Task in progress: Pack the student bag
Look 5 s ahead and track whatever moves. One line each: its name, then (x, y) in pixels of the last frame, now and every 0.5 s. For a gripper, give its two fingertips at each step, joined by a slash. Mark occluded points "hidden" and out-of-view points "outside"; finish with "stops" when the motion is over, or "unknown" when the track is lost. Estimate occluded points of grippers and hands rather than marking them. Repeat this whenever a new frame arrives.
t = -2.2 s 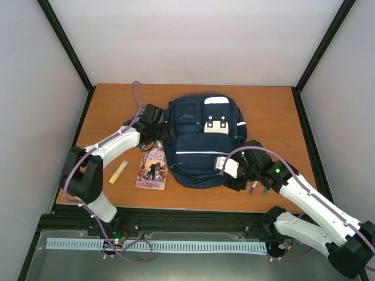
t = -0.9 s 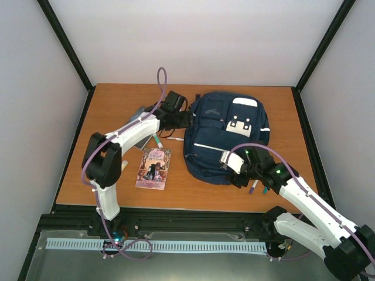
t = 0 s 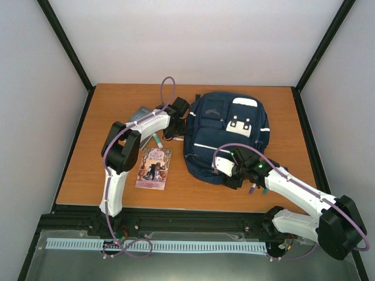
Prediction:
pink picture book: (153, 169) (153, 169) (154, 172) (155, 176) (155, 176) (155, 176) (155, 176) (155, 176) (155, 176) (158, 177) (175, 184)
red-capped marker: (179, 139) (179, 141) (179, 146) (185, 148) (184, 148) (178, 146) (167, 143) stops
robot's left gripper: (171, 135)/(181, 133) (172, 138)/(181, 136) (168, 147)/(176, 146) (172, 147)/(182, 149) (177, 148)/(187, 150) (177, 151)/(181, 152) (166, 147)/(167, 147) (149, 142)/(168, 142) (134, 171)/(156, 168) (144, 174)/(163, 170) (159, 178)/(176, 175)
robot's right gripper: (222, 181)/(226, 165) (222, 181)/(226, 165) (222, 181)/(226, 165) (222, 181)/(226, 165) (222, 181)/(226, 166) (222, 181)/(227, 166) (222, 181)/(227, 166) (222, 179)/(227, 163) (205, 179)/(207, 163) (195, 187)/(195, 174) (193, 185)/(195, 174)

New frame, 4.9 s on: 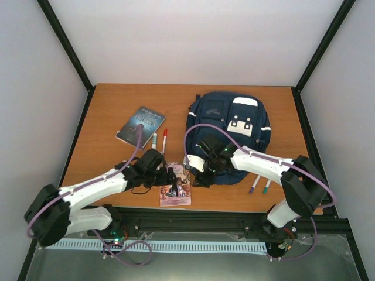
pink picture book: (175, 184) (175, 184) (175, 184) (175, 183) (177, 180) (177, 180) (172, 174) (181, 148) (203, 127) (214, 117) (216, 115)
robot's left gripper: (160, 181)/(176, 178) (151, 184)/(169, 179) (154, 186)/(171, 179) (161, 184)/(175, 177) (164, 178)/(173, 172) (168, 179)/(173, 176) (167, 176)/(167, 175) (168, 147)/(169, 147) (195, 125)/(195, 125) (202, 116)/(202, 116) (199, 114)/(200, 114)
robot's right gripper: (193, 186)/(195, 174) (183, 183)/(184, 175) (185, 184)/(186, 181) (184, 182)/(184, 179) (183, 181)/(184, 178) (183, 181)/(184, 178) (181, 181)/(182, 176) (207, 142)/(216, 129) (222, 134)/(236, 120) (221, 135)/(223, 122) (222, 136)/(222, 130)

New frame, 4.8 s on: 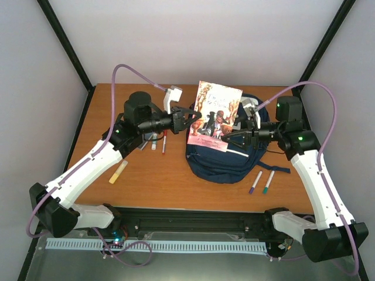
navy blue backpack: (227, 137) (227, 137) (227, 137) (227, 137) (227, 137) (225, 137) (214, 136) (209, 135) stops
pink picture book: (214, 117) (219, 113) (228, 113) (242, 123) (244, 124) (245, 124) (245, 124) (247, 123) (266, 120) (278, 116) (280, 115)
robot's left gripper: (200, 114)/(200, 114) (199, 113)/(199, 113) (185, 120)/(199, 121) (181, 121)/(194, 118) (182, 115)/(193, 113) (189, 114)/(189, 114) (172, 120)/(172, 120) (158, 122)/(171, 118) (205, 137)/(216, 144) (221, 159)/(228, 171) (223, 161)/(228, 173)
robot's right gripper: (223, 138)/(223, 128) (222, 128)/(222, 128) (238, 126)/(238, 126) (247, 135)/(247, 134) (249, 136)/(250, 136) (249, 136)/(250, 136) (250, 136)/(250, 136) (250, 136)/(251, 135) (267, 133)/(268, 133) (280, 129)/(281, 129) (280, 129)/(281, 129)

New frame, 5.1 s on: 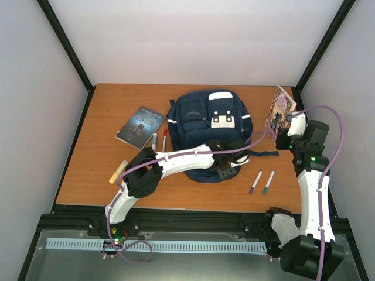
navy blue backpack: (209, 135) (209, 135) (209, 135) (209, 134) (209, 130) stops
pink picture book: (280, 115) (280, 115) (280, 115) (278, 118) (268, 122) (257, 129) (246, 148) (230, 147) (221, 143) (218, 144) (215, 147)
robot's left gripper: (224, 162)/(228, 172) (224, 163)/(227, 171) (224, 165)/(225, 166) (225, 153)/(225, 154) (223, 128)/(224, 129) (219, 117)/(220, 118) (221, 117)/(222, 118) (222, 120)/(223, 120) (221, 119)/(222, 120) (219, 120)/(220, 121) (216, 122)/(217, 123)
robot's right gripper: (280, 130)/(281, 129) (280, 130)/(280, 130) (280, 130)/(281, 130) (278, 130)/(278, 130) (273, 121)/(274, 121) (261, 139)/(261, 139) (253, 156)/(253, 156) (234, 152)/(234, 152) (226, 146)/(226, 147) (225, 147)/(228, 152) (231, 149)/(239, 151)

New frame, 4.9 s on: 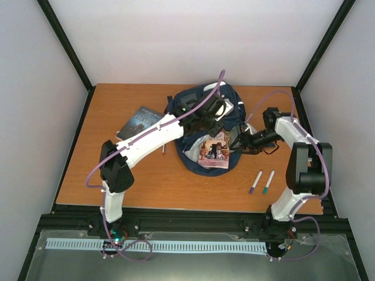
pink picture book: (215, 147) (214, 148) (213, 149) (213, 148) (214, 146) (214, 143) (213, 139) (212, 135) hidden hidden hidden
robot's right gripper: (230, 149)/(237, 152) (238, 152)/(242, 148) (226, 168)/(227, 161) (214, 169)/(214, 163) (212, 169)/(212, 159) (213, 165)/(213, 157) (214, 155)/(214, 148) (218, 157)/(218, 147) (220, 155)/(219, 145) (223, 143)/(223, 135) (223, 145)/(225, 136)

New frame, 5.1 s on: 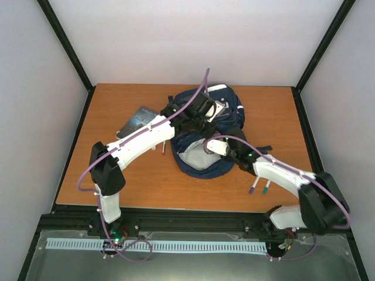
navy blue backpack: (206, 131) (207, 132) (206, 132) (206, 132) (206, 132) (221, 137) (228, 139) stops
robot's left gripper: (213, 127)/(213, 128) (209, 125)/(225, 138) (170, 110)/(192, 117) (147, 107)/(164, 105) (160, 114)/(172, 111) (180, 121)/(192, 119) (174, 123)/(189, 124) (152, 132)/(169, 136) (152, 136)/(170, 140) (154, 139)/(172, 141) (162, 143)/(179, 144)
robot's right gripper: (223, 147)/(225, 138) (230, 159)/(236, 146) (230, 127)/(249, 113) (232, 135)/(250, 125) (234, 137)/(251, 126) (234, 138)/(251, 127) (234, 138)/(250, 127) stops

